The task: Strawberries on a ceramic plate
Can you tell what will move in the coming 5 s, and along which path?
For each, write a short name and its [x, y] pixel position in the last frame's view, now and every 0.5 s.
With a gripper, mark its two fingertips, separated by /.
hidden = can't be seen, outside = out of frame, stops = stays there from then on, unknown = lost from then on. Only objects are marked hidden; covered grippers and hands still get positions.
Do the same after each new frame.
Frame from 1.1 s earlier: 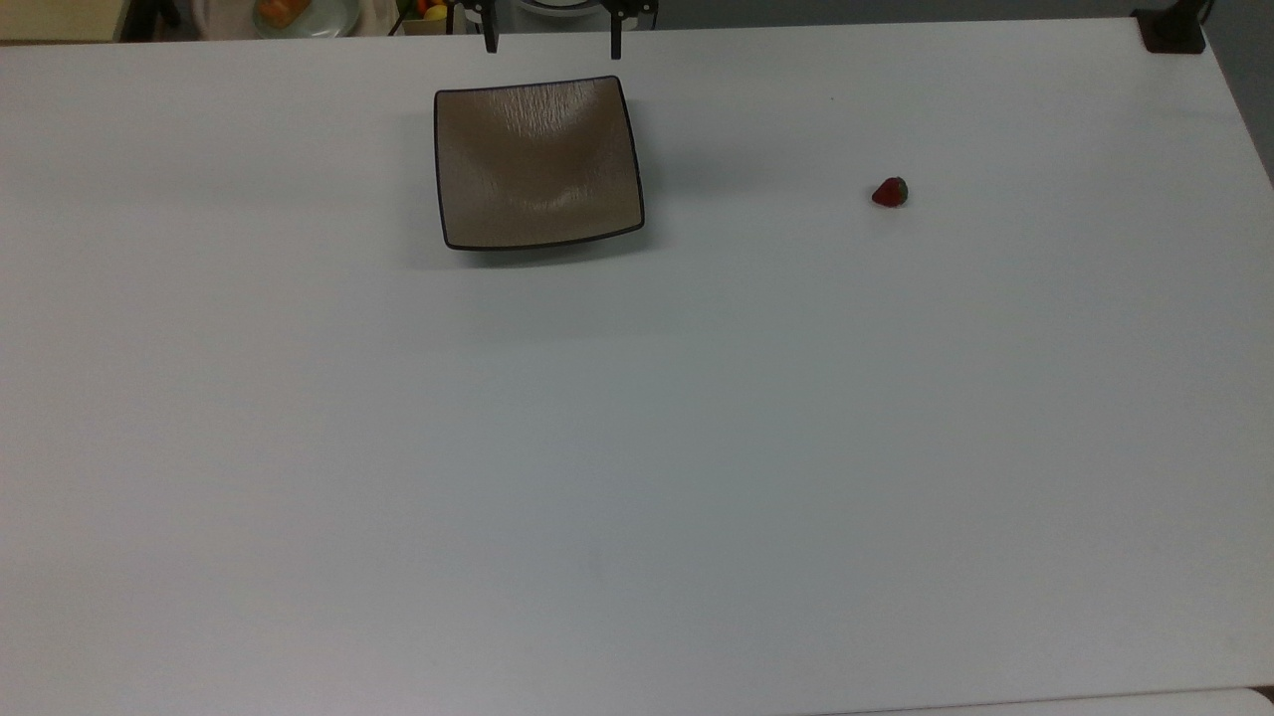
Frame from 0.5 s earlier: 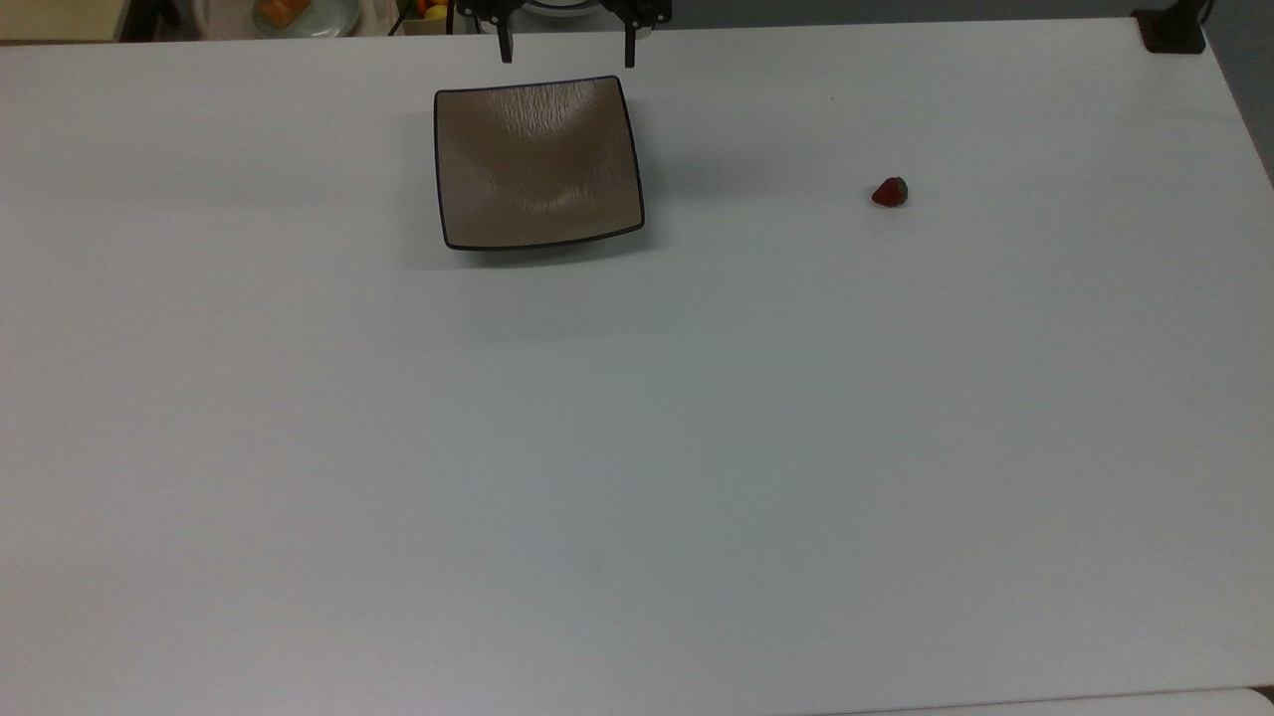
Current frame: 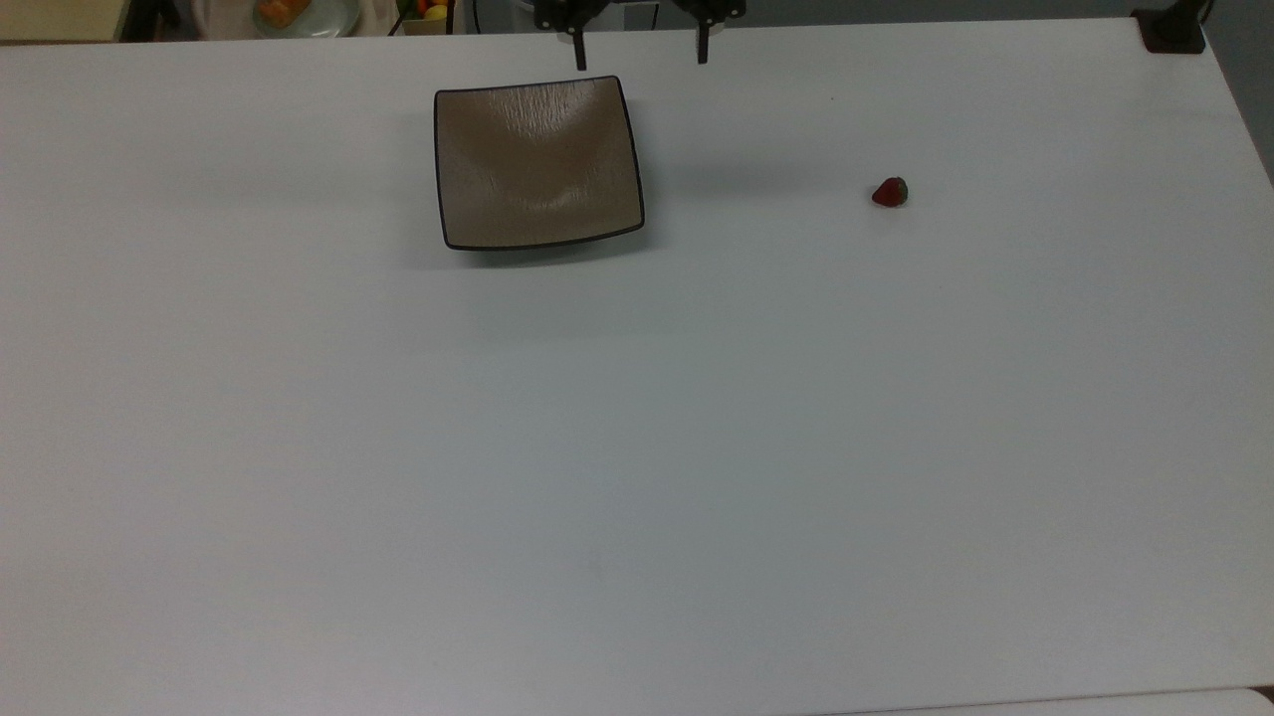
red strawberry: [890, 193] [890, 193] [890, 193] [890, 193] [890, 193] [890, 193] [890, 193] [887, 192] [879, 184] [827, 117] [716, 80]
gripper: [588, 59]/[697, 54] [726, 41]/[832, 25] [854, 39]/[956, 27] [905, 115]/[996, 113] [877, 168]/[959, 168] [862, 198]/[939, 197] [854, 205]/[928, 204] [874, 211]/[905, 210] [864, 205]/[896, 205] [810, 128]/[846, 128] [688, 94]/[727, 92]

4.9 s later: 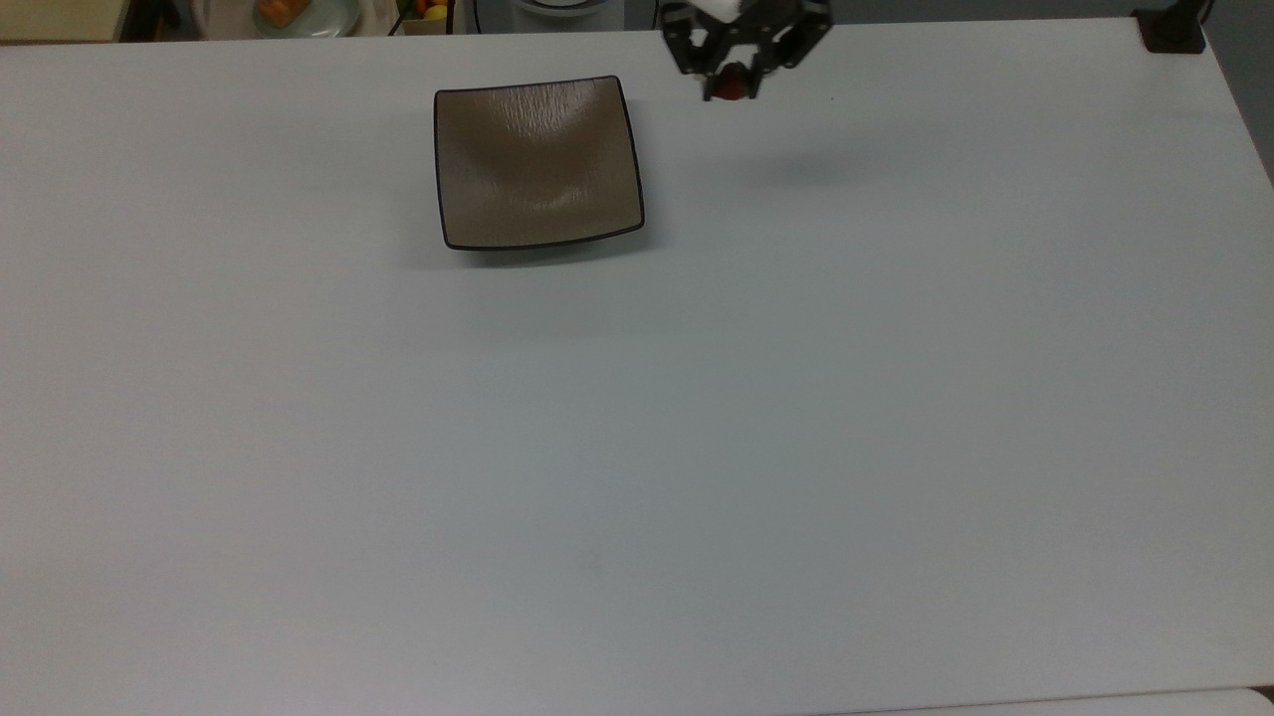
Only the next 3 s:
red strawberry: [731, 82] [627, 82] [581, 99] hidden hidden [543, 177] [542, 179]
gripper: [707, 96]/[745, 95] [593, 95]/[631, 90] [560, 135]/[594, 131] [555, 182]/[587, 176] [531, 190]/[565, 185] [499, 172]/[583, 160] [475, 55]/[575, 42]

